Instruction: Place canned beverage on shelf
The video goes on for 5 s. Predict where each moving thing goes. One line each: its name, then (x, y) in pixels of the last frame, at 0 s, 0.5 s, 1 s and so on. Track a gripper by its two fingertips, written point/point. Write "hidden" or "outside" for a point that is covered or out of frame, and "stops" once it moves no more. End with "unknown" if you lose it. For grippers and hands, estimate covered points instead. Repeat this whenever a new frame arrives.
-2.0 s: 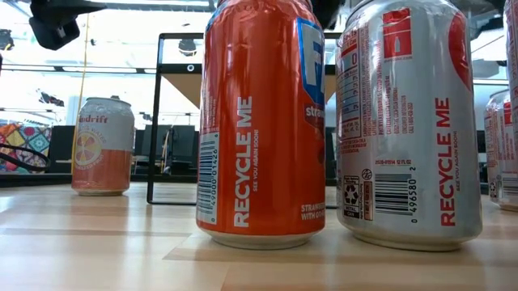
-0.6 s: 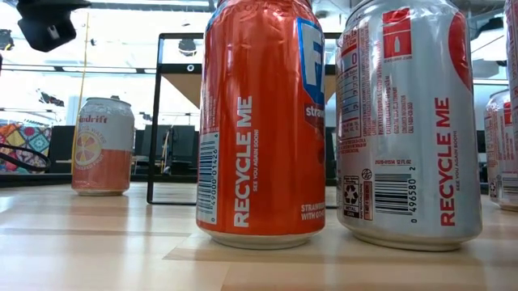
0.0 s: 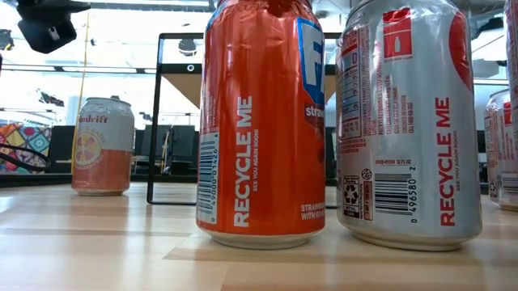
red Fanta can: (262, 118) (265, 107) (268, 58) (262, 9) (289, 34) (303, 58) (307, 79) (306, 82) hidden hidden hidden
robot's left gripper: (86, 4)/outside (88, 6)/outside (89, 6)/outside (90, 6)/outside (103, 15)/outside (110, 23)/outside (112, 29)/outside stops
robot's right gripper: outside/(237, 59) (264, 25)/(242, 72) outside/(253, 14) outside (296, 12)/(291, 17) (307, 51)/(299, 51) (312, 75)/(302, 74) (304, 74)/(293, 73) (301, 81)/(291, 80) (298, 81)/(289, 80) (295, 80)/(287, 79)

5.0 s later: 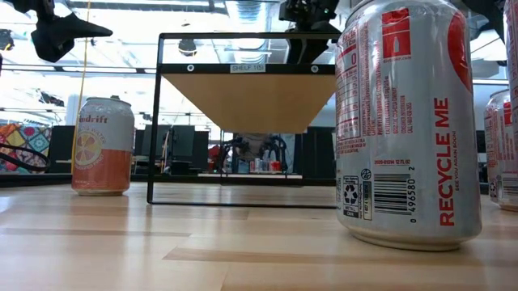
robot's left gripper: (112, 28)/outside (112, 28)/outside (112, 26)/outside (112, 26)/outside (113, 27)/outside (116, 32)/outside (117, 35)/(121, 5) stops
robot's right gripper: (295, 80)/(287, 79) (293, 79)/(285, 78) (293, 78)/(285, 78) (296, 45)/(293, 50) (297, 49)/(297, 49) (296, 91)/(296, 91) (305, 104)/(305, 104) (300, 100)/(300, 100) (300, 98)/(300, 98) (296, 98)/(296, 98) (293, 100)/(293, 100)

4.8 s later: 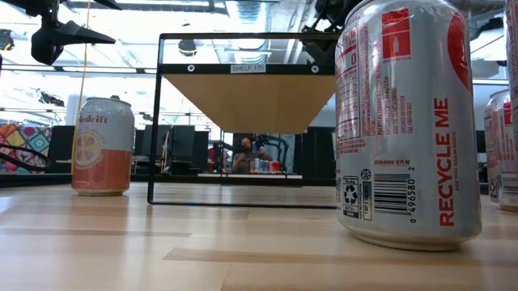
robot's right gripper: (295, 101)/(295, 101) (292, 98)/(292, 98) (292, 98)/(292, 98) (289, 98)/(289, 98) (287, 95)/(287, 95) (286, 92)/(286, 92) (298, 97)/(298, 97) (296, 104)/(296, 104) (309, 95)/(309, 95) (393, 59)/(393, 66) (434, 57)/(426, 78)

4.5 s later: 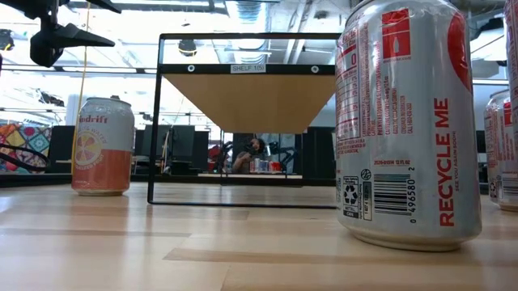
silver Diet Coke can: (512, 149) (512, 149) (512, 149) (512, 149) (512, 149) (512, 149) (509, 139) (496, 91) hidden (314, 50) (290, 66)
robot's right gripper: (393, 59)/(393, 66) (434, 57)/(426, 78) (438, 86)/(426, 95) outside outside/(506, 93) outside/(515, 116) outside outside (397, 31)/(392, 47) (326, 52)/(320, 58) (289, 67)/(281, 73)

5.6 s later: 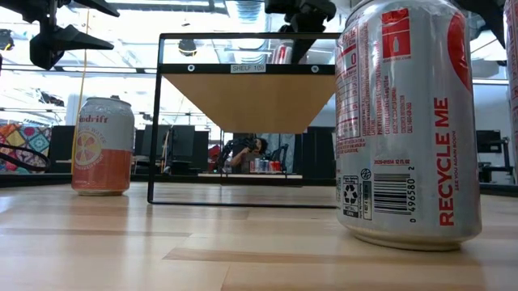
silver Diet Coke can: (284, 70) (280, 70) (282, 72) (282, 72) (283, 72) (283, 74) (282, 76) (281, 77) (279, 78) (277, 79) (271, 81)
robot's right gripper: (290, 72)/(281, 78) (284, 71)/(276, 77) (285, 72)/(278, 78) (285, 72)/(279, 79) (285, 72)/(279, 79) (282, 72)/(274, 75) (276, 50)/(273, 55) (317, 41)/(318, 47) (297, 74)/(297, 74) (287, 94)/(287, 94) (280, 95)/(280, 95)

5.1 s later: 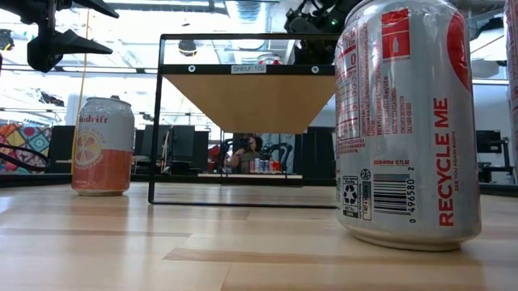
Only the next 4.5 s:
silver Diet Coke can: (270, 82) (268, 82) (259, 83) (256, 84) (250, 84) (246, 85) (244, 85) (242, 85) stops
robot's right gripper: (285, 97)/(285, 97) (285, 94)/(285, 94) (276, 85)/(276, 85) (270, 90)/(270, 90) (264, 95)/(264, 95) (263, 93)/(263, 93) (259, 87)/(259, 87) (261, 87)/(261, 87) (257, 86)/(257, 86) (261, 49)/(261, 49)

